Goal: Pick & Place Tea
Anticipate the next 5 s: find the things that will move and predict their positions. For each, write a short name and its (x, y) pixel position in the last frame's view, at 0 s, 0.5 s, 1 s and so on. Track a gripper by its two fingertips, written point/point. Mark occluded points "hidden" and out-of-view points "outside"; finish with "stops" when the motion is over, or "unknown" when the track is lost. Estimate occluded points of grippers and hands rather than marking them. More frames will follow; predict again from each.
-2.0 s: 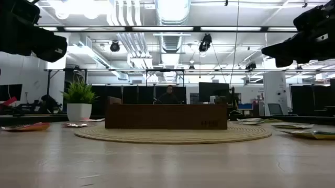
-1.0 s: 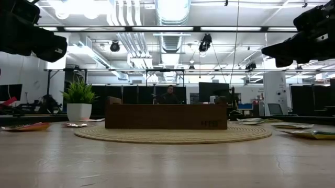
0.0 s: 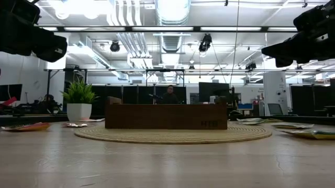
robot's left gripper: (61, 42)/(51, 38) (61, 42)/(51, 38) (61, 42)/(51, 38) (61, 42)/(51, 38) (62, 41)/(52, 35) (80, 45)/(76, 41) (77, 11)/(77, 6) outside (107, 26)/(108, 21) (106, 46)/(109, 42) (77, 76)/(81, 74)

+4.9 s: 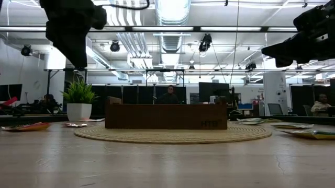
orange tea packet with dark label: (26, 127) (26, 127) (26, 127) (27, 127) (38, 122) (73, 92) (118, 71) (137, 81) (138, 92) (136, 101) (135, 109)
robot's left gripper: (85, 69)/(88, 66) (49, 95)/(54, 95) (43, 112)/(47, 113) (39, 128)/(43, 131) (46, 127)/(46, 127) (79, 91)/(79, 91) (123, 65)/(123, 65) (143, 82)/(143, 82) (143, 89)/(143, 90) (143, 91)/(143, 92) (137, 90)/(137, 93)

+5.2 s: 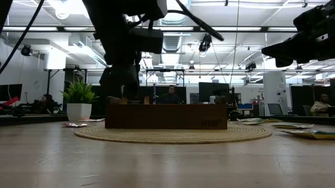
robot's left gripper: (140, 87)/(140, 90) (139, 69)/(139, 71) (112, 69)/(109, 70) (86, 52)/(79, 48) outside outside outside outside outside outside outside

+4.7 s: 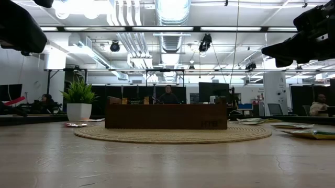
orange and red tea packet: hidden hidden hidden hidden hidden hidden hidden (113, 84) (128, 79) (134, 83) (134, 91)
robot's left gripper: outside outside outside outside outside outside outside (84, 83)/(84, 83) (133, 63)/(133, 63) (134, 70)/(134, 70) (134, 80)/(134, 80)

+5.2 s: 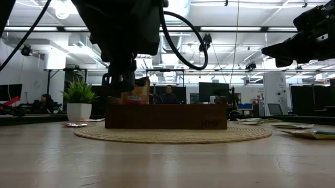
orange and red tea packet: (135, 93) (135, 97) (131, 108) stops
robot's left gripper: (134, 80)/(134, 80) (134, 83)/(134, 83) (136, 80)/(136, 85) (147, 63)/(150, 70) (148, 31)/(152, 34) (54, 42)/(41, 31) outside outside outside outside (54, 92)/(54, 93)

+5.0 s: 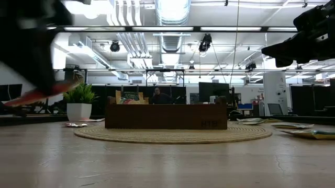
red and yellow tea packet: (46, 92) (97, 82) (138, 76) (136, 87) (134, 96) hidden hidden hidden hidden hidden hidden
robot's left gripper: (54, 92)/(54, 93) (127, 75)/(127, 76) (145, 77)/(145, 78) (137, 94)/(138, 95) (137, 97)/(138, 99) (137, 94)/(138, 102) (146, 78)/(149, 86) (128, 78)/(130, 81) (22, 81)/(18, 82) outside outside

